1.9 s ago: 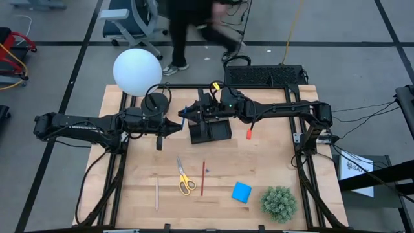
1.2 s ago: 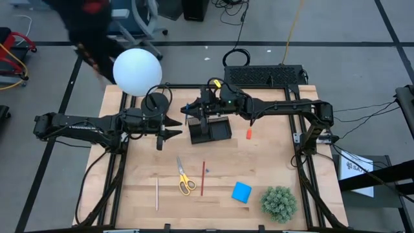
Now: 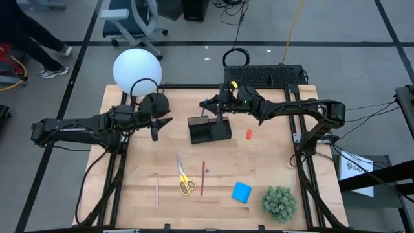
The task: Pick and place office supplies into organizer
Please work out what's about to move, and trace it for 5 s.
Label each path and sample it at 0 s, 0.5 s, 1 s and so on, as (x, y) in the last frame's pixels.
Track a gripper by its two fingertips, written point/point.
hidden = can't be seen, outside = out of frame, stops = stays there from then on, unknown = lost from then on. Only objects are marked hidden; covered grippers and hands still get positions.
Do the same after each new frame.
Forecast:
blue pen: (204, 109) (205, 113) (203, 118) (200, 122) (198, 126) stops
robot's right gripper: (199, 103)/(199, 102) (201, 106)/(201, 105) (198, 111)/(198, 111) (198, 111)/(198, 110) (199, 111)/(199, 109) (199, 110)/(200, 104) (204, 119)/(203, 113) (207, 133)/(205, 127) (210, 142)/(208, 136) (209, 155)/(206, 150) (210, 170)/(206, 167)

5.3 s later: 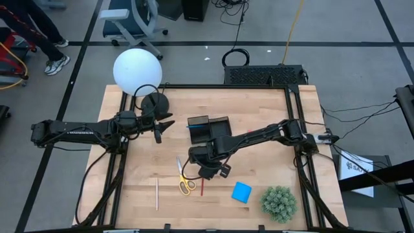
robot's right gripper: (207, 171)/(202, 168) (206, 176)/(200, 174) (205, 181)/(200, 179) (203, 181)/(198, 179) (207, 184)/(202, 182) (211, 183)/(206, 181) (213, 184)/(211, 183) stops

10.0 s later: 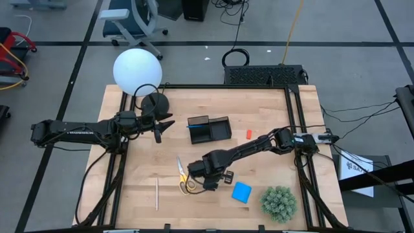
red pen: hidden hidden hidden hidden hidden (194, 157) (191, 150) (188, 141) (186, 130) (185, 122) (185, 119)
robot's right gripper: (211, 178)/(210, 178) (210, 174)/(209, 174) (209, 172)/(209, 172) (202, 169)/(201, 169) (197, 166)/(196, 166) (194, 157)/(193, 157) (190, 151)/(190, 150) (185, 140)/(185, 139) (183, 127)/(183, 126) (181, 121)/(181, 120) (181, 117)/(181, 116)

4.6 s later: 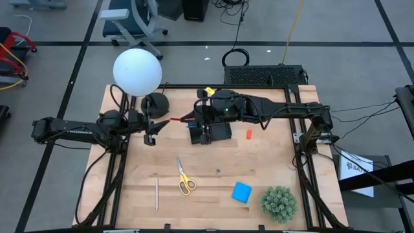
robot's left gripper: (169, 112)/(170, 120) (169, 108)/(170, 117) (178, 109)/(179, 118) (177, 109)/(177, 118) (176, 108)/(176, 117) (178, 108)/(179, 117) (179, 110)/(179, 116) (179, 113)/(179, 113) (179, 112)/(179, 113) (182, 110)/(182, 110) (186, 107)/(186, 107)
robot's right gripper: (181, 120)/(181, 119) (181, 117)/(181, 116) (181, 117)/(181, 116) (181, 117)/(181, 116) (181, 117)/(181, 116) (179, 118)/(179, 117) (178, 118)/(178, 117) (178, 118)/(178, 117) (179, 119)/(179, 114) (193, 116)/(193, 107) (199, 118)/(199, 111)

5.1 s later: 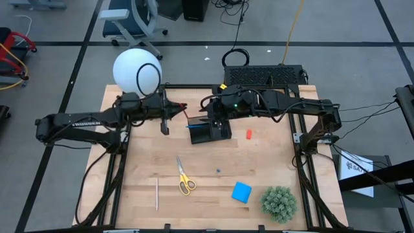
red pen: (186, 114) (191, 114) (195, 114) (198, 114) (199, 113) (200, 113) (197, 116) (199, 118) (202, 119) stops
robot's left gripper: (187, 107)/(187, 107) (193, 104)/(193, 104) (200, 105)/(200, 105) (202, 110)/(202, 110) (202, 106)/(202, 106) (203, 105)/(203, 105) (200, 108)/(200, 108) (200, 109)/(200, 109) (205, 113)/(205, 113) stops
robot's right gripper: (200, 119)/(199, 111) (209, 117)/(209, 110) (224, 119)/(225, 113) (224, 123)/(225, 117) stops

